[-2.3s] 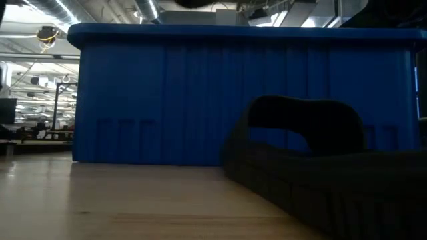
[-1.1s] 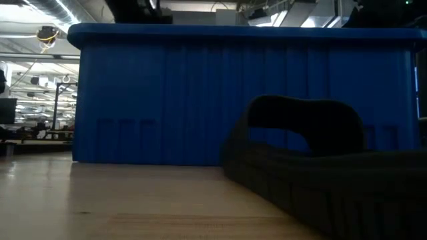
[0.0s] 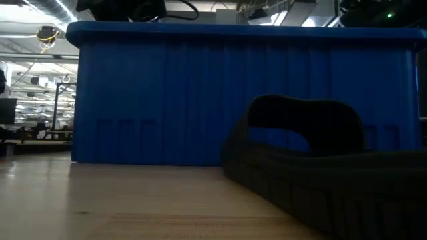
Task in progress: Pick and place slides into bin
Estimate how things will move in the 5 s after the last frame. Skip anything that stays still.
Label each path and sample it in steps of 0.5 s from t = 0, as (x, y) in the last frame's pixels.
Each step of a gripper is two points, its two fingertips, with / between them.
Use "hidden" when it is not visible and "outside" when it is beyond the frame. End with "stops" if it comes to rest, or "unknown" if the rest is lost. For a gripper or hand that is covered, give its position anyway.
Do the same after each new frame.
left gripper: (167, 93)/(183, 90) (167, 103)/(183, 100) (167, 103)/(183, 100) (165, 97)/(183, 93) (159, 77)/(179, 74) (148, 53)/(168, 50) outside outside outside outside outside
right gripper: (304, 73)/(317, 77) (300, 77)/(314, 80) (299, 80)/(312, 83) (299, 80)/(312, 83) (299, 80)/(312, 83) (299, 80)/(312, 83) (298, 65)/(309, 64) (296, 41)/(304, 32) (295, 22)/(300, 7) (314, 12)/(322, 2) outside

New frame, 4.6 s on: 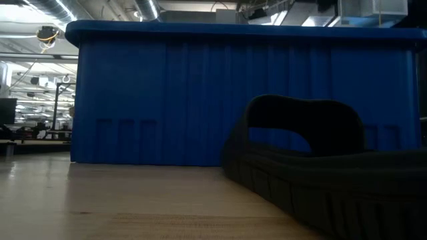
dark slide sandal: (335, 170) (335, 170) (335, 170) (335, 170) (335, 170) (335, 170) (335, 170) (334, 160) (333, 148) (304, 78) (187, 3)
right gripper: (318, 9)/(327, 1) outside outside (260, 39)/(275, 33) (262, 60)/(307, 46) (262, 84)/(302, 79) (265, 120)/(283, 125) (269, 127)/(281, 133) (273, 127)/(283, 132) (274, 107)/(284, 112) outside

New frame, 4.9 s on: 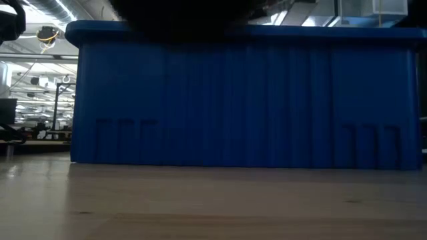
dark slide sandal: (187, 3) hidden (208, 7) (210, 20) hidden hidden hidden hidden hidden hidden hidden
right gripper: outside outside outside (210, 23)/(223, 23) (204, 63)/(217, 63) (198, 71)/(213, 71) (192, 77)/(209, 77) (183, 91)/(204, 91) (182, 91)/(206, 91) (184, 80)/(210, 80) (185, 69)/(214, 69)

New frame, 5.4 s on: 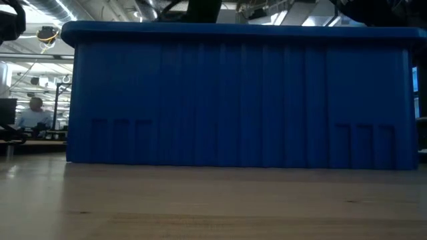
left gripper: outside outside outside (93, 17)/(127, 9) (121, 35)/(136, 31) (138, 69)/(149, 66) (145, 90)/(157, 87) (148, 97)/(160, 93) (149, 97)/(161, 93) (141, 81)/(154, 78) (119, 43)/(132, 39)
right gripper: (187, 60)/(217, 60) (189, 25)/(219, 24) (199, 17)/(225, 15) outside (330, 1)/(342, 1) (320, 8)/(355, 11) (317, 13)/(359, 16) (318, 14)/(359, 17) (318, 14)/(359, 17) (321, 15)/(356, 18) (328, 16)/(350, 20)

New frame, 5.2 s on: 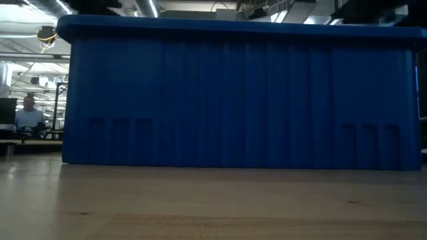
left gripper: (110, 28)/(123, 23) (105, 47)/(116, 43) (99, 66)/(110, 62) (105, 82)/(115, 79) (117, 94)/(127, 93) (117, 98)/(127, 96) (117, 102)/(127, 99) stops
right gripper: (332, 17)/(347, 21) (342, 36)/(357, 40) (353, 56)/(366, 59) (357, 76)/(370, 80) (357, 94)/(370, 97) (357, 98)/(370, 101) (357, 102)/(370, 105) stops

